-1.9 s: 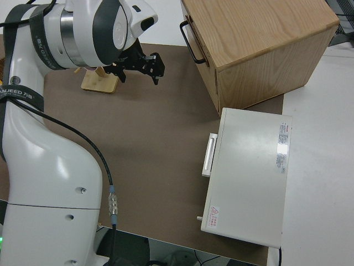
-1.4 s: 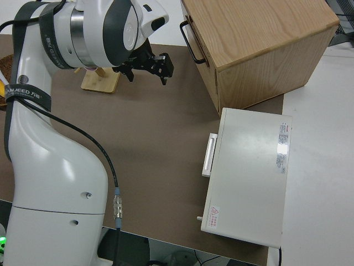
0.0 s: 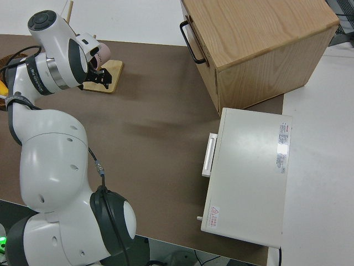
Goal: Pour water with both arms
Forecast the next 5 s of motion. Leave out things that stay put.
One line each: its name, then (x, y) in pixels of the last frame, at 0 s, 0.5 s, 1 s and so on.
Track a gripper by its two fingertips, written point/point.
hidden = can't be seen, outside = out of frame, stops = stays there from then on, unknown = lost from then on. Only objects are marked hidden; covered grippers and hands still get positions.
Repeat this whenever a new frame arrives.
pink mug: (98, 54) (98, 54) (98, 53) (98, 53) (102, 51) (106, 50) (112, 64) (112, 79) (89, 95) (70, 107) (56, 112)
robot's right gripper: (108, 86)/(85, 87) (111, 68)/(90, 71) (106, 56)/(90, 60) (104, 54)/(102, 55) (104, 54)/(103, 54) (110, 51)/(109, 51) (118, 53)/(117, 54) (122, 78)/(121, 78) (90, 102)/(89, 101) (57, 119)/(56, 118) (48, 123)/(47, 122)

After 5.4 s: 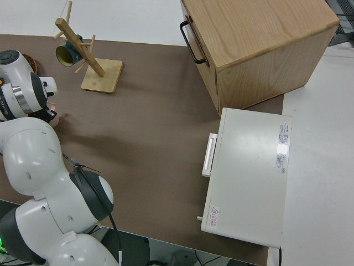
robot's left gripper: outside outside outside outside outside outside (16, 130)/(3, 129) (23, 136)/(10, 135) (31, 133)/(19, 132) (33, 129)/(21, 129) (34, 128)/(22, 128)
robot's right gripper: (48, 122)/(47, 122) (52, 122)/(42, 117) (52, 108)/(32, 98) (70, 88)/(48, 76) (116, 81)/(91, 75) (144, 83)/(115, 79) (150, 84)/(121, 80) stops

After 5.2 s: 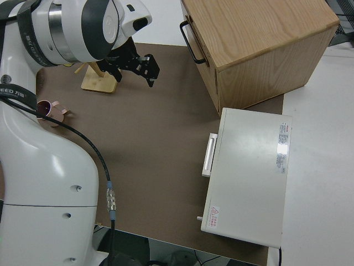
robot's left gripper: (35, 128)/(22, 128) (34, 129)/(21, 129) (31, 129)/(18, 129) (29, 127)/(17, 126) (30, 128)/(17, 128) (30, 128)/(17, 128) (30, 128)/(17, 128) (27, 126)/(14, 126) (23, 123)/(10, 124) outside outside

